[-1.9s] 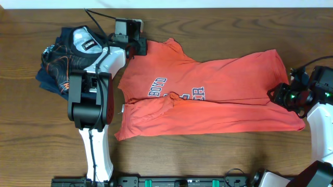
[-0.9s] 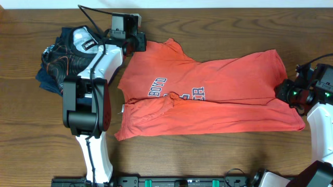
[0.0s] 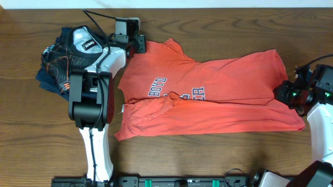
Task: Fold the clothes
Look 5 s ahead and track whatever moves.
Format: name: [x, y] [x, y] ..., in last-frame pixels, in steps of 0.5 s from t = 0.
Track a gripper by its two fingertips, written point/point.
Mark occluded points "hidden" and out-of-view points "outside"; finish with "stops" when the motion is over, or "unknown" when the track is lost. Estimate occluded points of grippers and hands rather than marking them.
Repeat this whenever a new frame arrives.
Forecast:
red t-shirt: [204, 95] [204, 95] [204, 95] [204, 95] [204, 96] [204, 96] [204, 96] [204, 99] [207, 103] stops
robot's left gripper: [134, 38]/[144, 38] [142, 41]/[143, 41] [143, 49]/[144, 49] [145, 48]/[145, 48] [145, 49]/[145, 49] [145, 49]/[145, 49] [141, 50]/[141, 50] [139, 68]/[139, 68] [129, 88]/[130, 88] [129, 86]/[130, 86] [130, 85]/[130, 85]
robot's right gripper: [274, 90]/[279, 92] [274, 89]/[279, 92] [280, 84]/[287, 87] [276, 52]/[287, 55] [267, 48]/[276, 50] [272, 52]/[272, 52] [286, 54]/[286, 54] [289, 74]/[289, 74] [303, 93]/[304, 93] [295, 93]/[302, 96] [279, 105]/[285, 108]

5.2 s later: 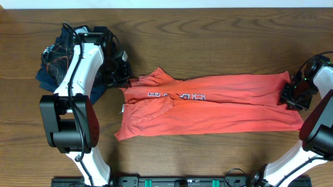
robot's left gripper: [130, 85]/[130, 85] [130, 85]/[130, 85] [130, 85]/[130, 84] [130, 85]/[130, 84] [128, 77]/[129, 77] [130, 80]/[131, 80] [129, 92]/[130, 92] [130, 95]/[130, 95] [137, 73]/[137, 73] [133, 69]/[133, 69] [135, 100]/[136, 99]
robot's right gripper: [278, 104]/[286, 108] [280, 104]/[284, 107] [280, 104]/[284, 106] [283, 101]/[283, 101] [292, 89]/[292, 89] [296, 91]/[296, 91] [299, 102]/[299, 102] [301, 105]/[301, 105] stops

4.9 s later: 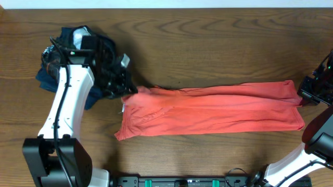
robot's left gripper: [137, 93]/[137, 92] [132, 114]/[133, 113] [128, 119]/[134, 117] [132, 103]/[138, 102] [134, 91]/[145, 90] [132, 94]/[142, 92] [150, 89]/[152, 89] [170, 101]/[172, 103] [150, 90]/[159, 91] [137, 96]/[145, 97] [172, 105]/[173, 105]
robot's right gripper: [302, 105]/[302, 105] [303, 108]/[303, 108] [303, 110]/[307, 112] [302, 108]/[307, 110] [301, 106]/[306, 109] stops

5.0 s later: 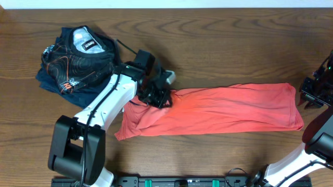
robot's left gripper: [172, 105]/[173, 105] [169, 108]/[173, 111] [171, 91]/[178, 94] [179, 101]/[186, 103] [180, 104]/[188, 102] [183, 106]/[190, 103] [185, 104]/[186, 104] [201, 96]/[201, 96] [211, 98]/[213, 98] [209, 101]/[214, 102] [167, 94]/[167, 95]
robot's right gripper: [300, 105]/[305, 108] [300, 105]/[305, 108] [299, 105]/[304, 107] [299, 104]/[304, 107] [298, 103]/[304, 106] [297, 102]/[303, 106] [297, 102]/[303, 105] [297, 101]/[303, 105] [297, 102]/[303, 105] [297, 102]/[303, 105] [292, 99]/[297, 102]

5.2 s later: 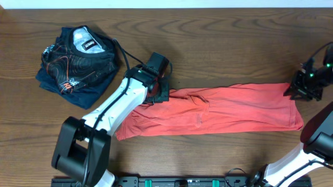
robot's left gripper: [160, 96]/[161, 96] [158, 104]/[159, 104] [157, 102]/[160, 102] [157, 102]/[160, 102] [155, 107]/[158, 106] [153, 100]/[156, 100] [149, 97]/[152, 97] [143, 98]/[156, 97] [140, 92]/[156, 90] stops
robot's right gripper: [283, 94]/[289, 98] [250, 86]/[254, 87] [192, 89]/[195, 88] [181, 107]/[184, 106] [191, 104]/[196, 103] [204, 105]/[209, 105] [240, 99]/[246, 101] [280, 102]/[298, 107] [296, 92]/[313, 98] [290, 97]/[299, 101] [294, 93]/[301, 96]

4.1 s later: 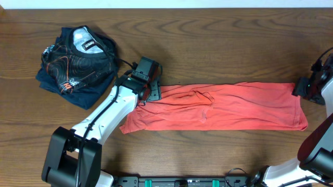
robot's right gripper: [296, 91]/[313, 96] [290, 97]/[299, 100] [295, 92]/[301, 94] [297, 96]/[297, 96] [296, 92]/[305, 96] [295, 90]/[301, 93] [296, 93]/[296, 93] [291, 109]/[291, 109] [306, 116]/[310, 118] [297, 110]/[310, 119] [289, 111]/[304, 120]

